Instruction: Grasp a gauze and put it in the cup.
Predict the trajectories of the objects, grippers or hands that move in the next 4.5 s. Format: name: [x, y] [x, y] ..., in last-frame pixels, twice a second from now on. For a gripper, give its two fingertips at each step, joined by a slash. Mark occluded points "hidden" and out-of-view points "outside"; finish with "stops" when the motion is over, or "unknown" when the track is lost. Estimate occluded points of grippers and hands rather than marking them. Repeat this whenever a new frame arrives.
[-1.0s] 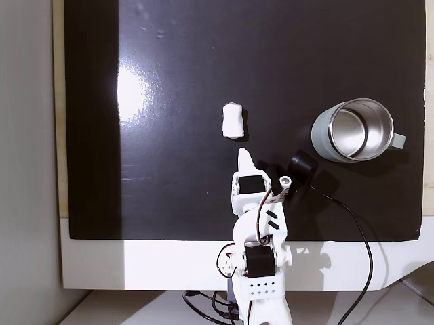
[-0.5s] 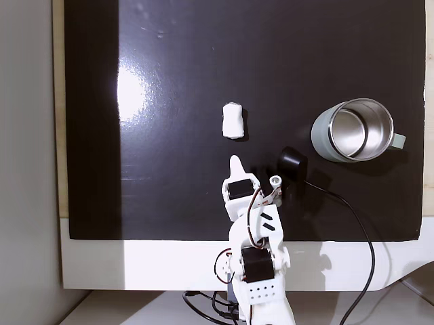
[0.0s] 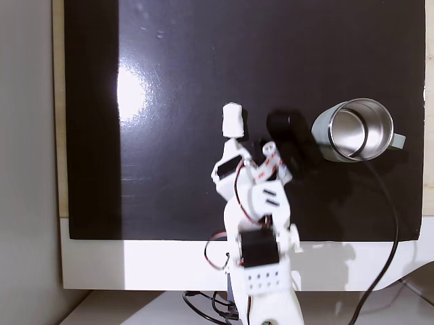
white gauze roll: [233, 121] [233, 121] hidden hidden hidden hidden hidden hidden hidden [350, 139]
gripper: [237, 141]/[235, 138] [252, 132]/[227, 120] [252, 129]/[225, 119] [239, 129]/[214, 121] [238, 128]/[233, 126] [260, 113]/[255, 110] [370, 96]/[367, 91] [380, 121]/[375, 117] [367, 135]/[361, 131] [365, 137]/[335, 110]

